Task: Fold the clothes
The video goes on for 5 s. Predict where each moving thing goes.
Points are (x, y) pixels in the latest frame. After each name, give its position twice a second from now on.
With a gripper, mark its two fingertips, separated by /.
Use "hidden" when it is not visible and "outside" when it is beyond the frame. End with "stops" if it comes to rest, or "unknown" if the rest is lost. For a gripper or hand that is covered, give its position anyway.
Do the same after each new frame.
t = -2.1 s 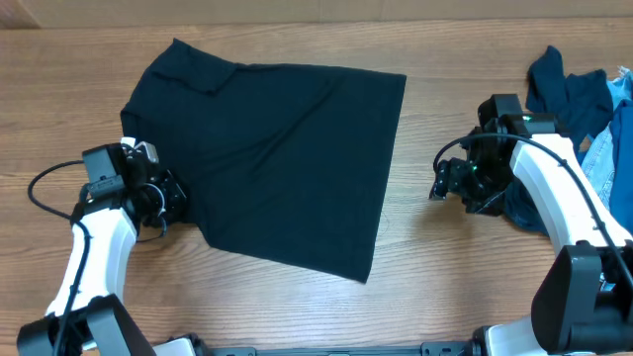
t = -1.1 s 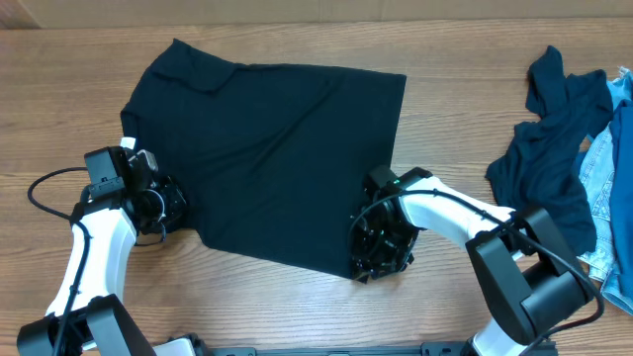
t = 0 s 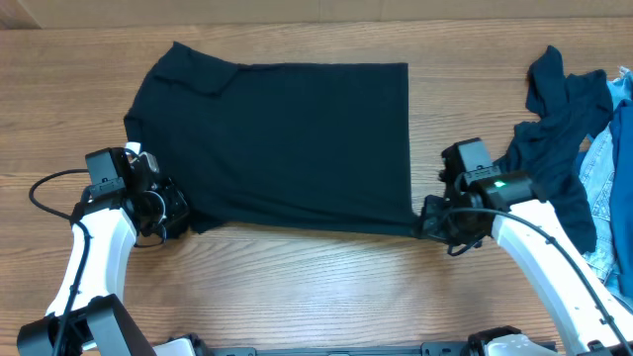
black t-shirt: (271, 144) (278, 150) (281, 153) (280, 154) (280, 155) (280, 155) (280, 155) (280, 155) (281, 156) (282, 153) (283, 151)
robot's left gripper: (183, 204)/(188, 200) (194, 238)/(209, 228) (220, 244)/(238, 237) (193, 248)/(206, 241) (223, 247)/(235, 247) (218, 240)/(232, 242) (225, 232)/(239, 235) (225, 229)/(244, 234) (231, 249)/(231, 249) (222, 214)/(222, 214) (222, 207)/(222, 207)
robot's right gripper: (430, 233)/(430, 233) (447, 229)/(447, 229) (438, 229)/(457, 236) (433, 227)/(461, 237) (432, 227)/(462, 238) (433, 229)/(462, 240) (433, 230)/(462, 240) (433, 230)/(462, 240) (433, 230)/(462, 240) (432, 228)/(462, 238) (410, 252)/(440, 264)

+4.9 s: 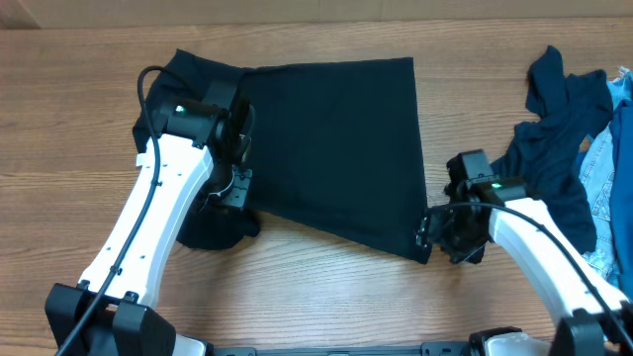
black t-shirt: (283, 151) (283, 151) (283, 152) (288, 152) (295, 165) stops
robot's left gripper: (222, 207)/(222, 207) (219, 208)/(220, 208) (219, 207)/(219, 207) (214, 218)/(214, 218) (209, 207)/(218, 209) (252, 237)/(252, 237) (214, 282)/(240, 264) (214, 285)/(231, 264) (217, 286)/(217, 285) (179, 234)/(181, 233) (164, 248)/(178, 238)
robot's right gripper: (417, 243)/(449, 255) (401, 255)/(425, 266) (414, 262)/(414, 262) (453, 245)/(453, 245) (460, 224)/(460, 224) (437, 200)/(437, 200) (438, 204)/(438, 204) (439, 206)/(439, 206) (440, 208)/(440, 208) (444, 216)/(444, 216) (452, 258)/(452, 258)

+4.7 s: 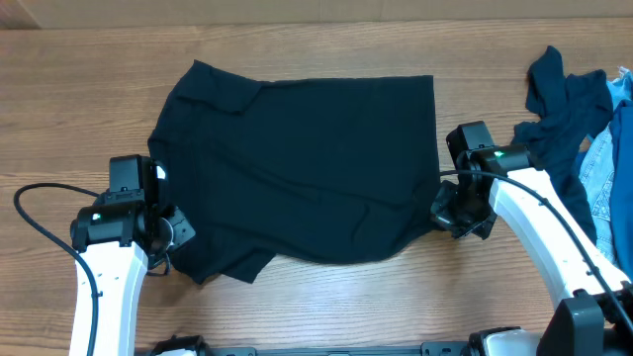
robot's left gripper: (171, 244)/(175, 241) (174, 252)/(194, 242) (215, 272)/(233, 262) (237, 265)/(254, 262) (234, 280)/(253, 269) (240, 292)/(240, 292) (214, 249)/(214, 249) (213, 247)/(213, 247) (213, 247)/(213, 247) (213, 229)/(217, 228) (217, 224)/(220, 224)
robot's right gripper: (448, 228)/(448, 228) (446, 247)/(446, 247) (435, 240)/(459, 254) (431, 225)/(465, 245) (432, 226)/(465, 246) (434, 226)/(465, 244) (422, 235)/(458, 256) (417, 276)/(435, 292) (437, 279)/(437, 279) (428, 241)/(428, 242) (444, 223)/(447, 226)

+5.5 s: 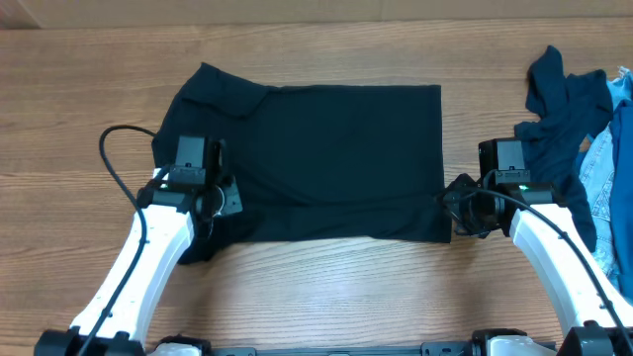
robot's left gripper: (218, 200)/(227, 198) (188, 235)/(218, 224) (195, 233)/(216, 229) (192, 194)/(201, 192) (180, 204)/(209, 199) (190, 207)/(209, 201) (166, 210)/(188, 203) (180, 216)/(197, 209) (179, 194)/(179, 194) (178, 168)/(178, 168) (192, 157)/(193, 157)
robot's right gripper: (442, 203)/(451, 212) (440, 214)/(455, 228) (439, 220)/(458, 236) (439, 220)/(458, 236) (432, 217)/(467, 244) stops

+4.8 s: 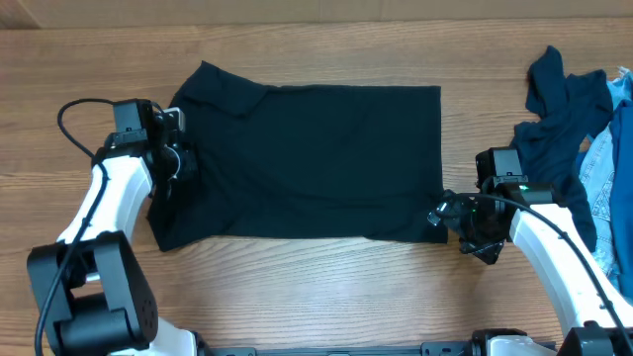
black t-shirt: (297, 159) (298, 158) (298, 158) (298, 158) (298, 158) (298, 158) (298, 158) (298, 159) (315, 165) stops
robot's left gripper: (192, 163)/(193, 163) (190, 149)/(192, 149) (176, 153)/(202, 148) (177, 215)/(195, 205) (168, 233)/(187, 224) (185, 226)/(188, 224) (191, 216)/(195, 214) (189, 228)/(189, 228) (177, 233)/(177, 233) (176, 203)/(179, 202) (230, 186)/(230, 186)
robot's right gripper: (431, 220)/(467, 247) (430, 218)/(467, 246) (431, 219)/(468, 246) (433, 229)/(462, 247) (449, 234)/(451, 235) (448, 229)/(448, 229) (431, 227)/(431, 227) (434, 230)/(434, 231) (458, 236)/(458, 236) (457, 223)/(469, 233) (435, 218)/(449, 225)

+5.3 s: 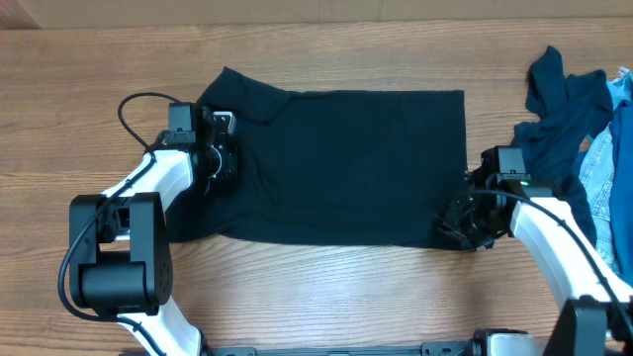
robot's left gripper: (236, 163)/(237, 163) (232, 166)/(232, 166) (197, 155)/(226, 153) (213, 107)/(245, 104) (242, 107)/(272, 106) (236, 110)/(269, 112) (254, 117)/(277, 124) (257, 115)/(257, 116) (251, 103)/(252, 103) stops
robot's right gripper: (434, 224)/(448, 232) (448, 242)/(459, 250) (436, 186)/(469, 200) (440, 124)/(479, 144) (455, 67)/(488, 86) (444, 84)/(472, 102) (444, 89)/(472, 107) (444, 89)/(472, 107) (445, 82)/(472, 94) (436, 85)/(456, 93) (443, 96)/(446, 98)

